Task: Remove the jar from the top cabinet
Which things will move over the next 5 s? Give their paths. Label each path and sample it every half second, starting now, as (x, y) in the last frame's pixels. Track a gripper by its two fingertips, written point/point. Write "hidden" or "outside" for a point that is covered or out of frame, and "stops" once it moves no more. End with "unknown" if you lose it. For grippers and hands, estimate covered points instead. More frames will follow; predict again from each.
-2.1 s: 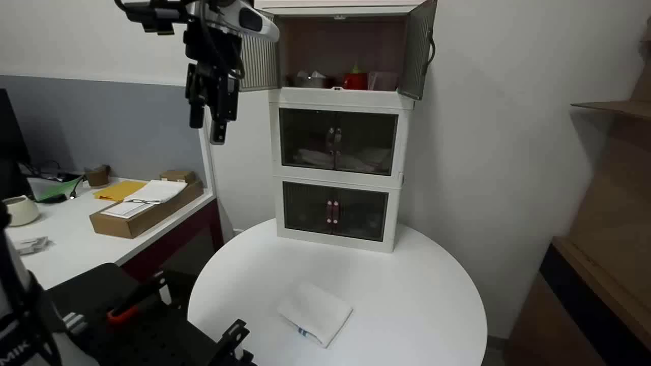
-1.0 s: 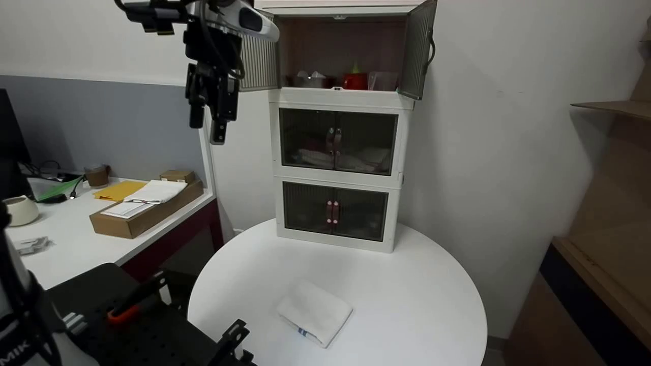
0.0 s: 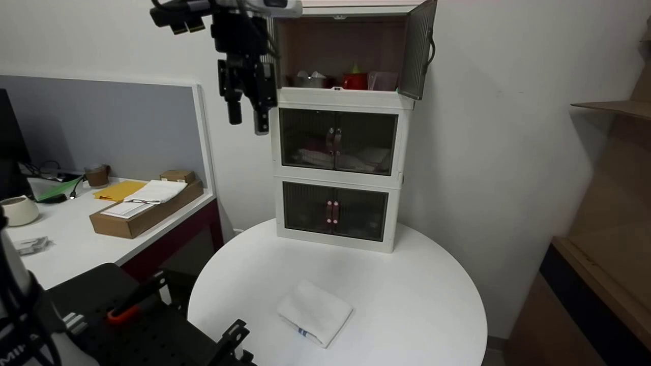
gripper: (263, 135)/(239, 126) (308, 106)/(277, 106) (308, 106)/(277, 106) (314, 101)/(286, 100) (353, 76)/(325, 75) (388, 59)/(361, 60) (369, 68)/(348, 65) (370, 68)/(350, 64) (379, 78)/(360, 73) (386, 79)/(369, 72) (379, 85)/(362, 78)

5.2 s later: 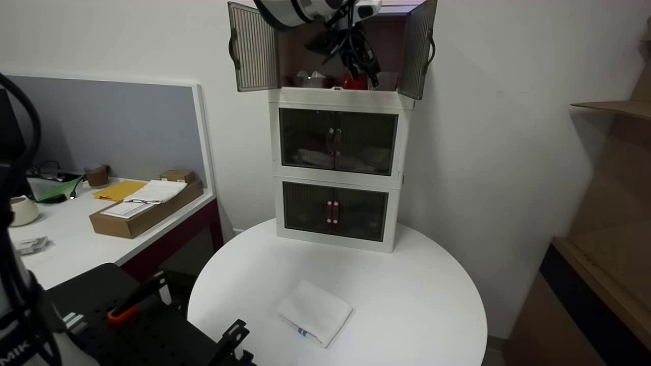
gripper: (375, 87)/(358, 80) (373, 88)/(356, 81) (376, 86)/(359, 79) (379, 82)/(360, 75) (380, 85)/(361, 77) (380, 88)/(362, 80) (381, 87)/(363, 79) (381, 87)/(365, 79) (377, 87)/(370, 84) stops

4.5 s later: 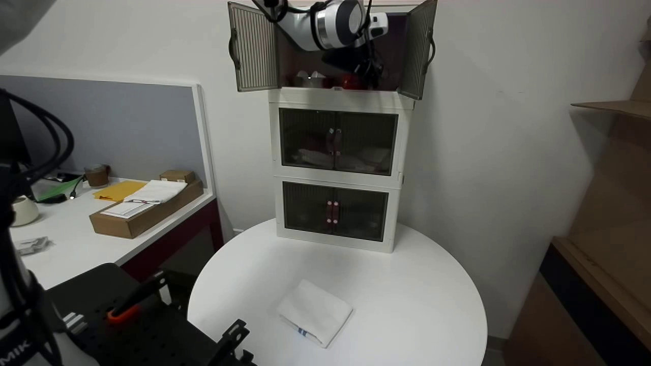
clear plastic measuring jar: (384, 82) (384, 78) (373, 72) (372, 71) (389, 90) (403, 137) (418, 188) (424, 229) (403, 239) (387, 253) (379, 268)
gripper: (376, 86)/(371, 84) (375, 82)/(370, 81) (363, 76)/(358, 75) (356, 69)/(350, 67) (374, 90)/(369, 90) (375, 128)/(370, 127) (396, 191)/(393, 190) (400, 229)/(397, 227) (382, 238)/(380, 236) (367, 254)/(365, 251) (362, 266)/(359, 264)

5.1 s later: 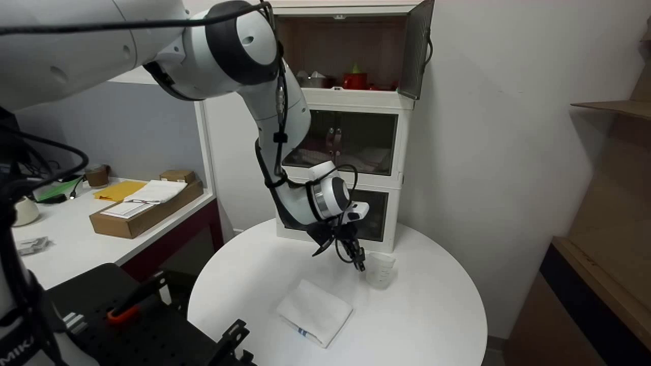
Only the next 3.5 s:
gripper: (362, 269)/(359, 266) (368, 270)/(361, 265) (381, 236)/(366, 227) (386, 182)/(366, 173) (371, 134)/(344, 122) (381, 78)/(345, 73) (375, 22)/(335, 23) (345, 4)/(303, 1)

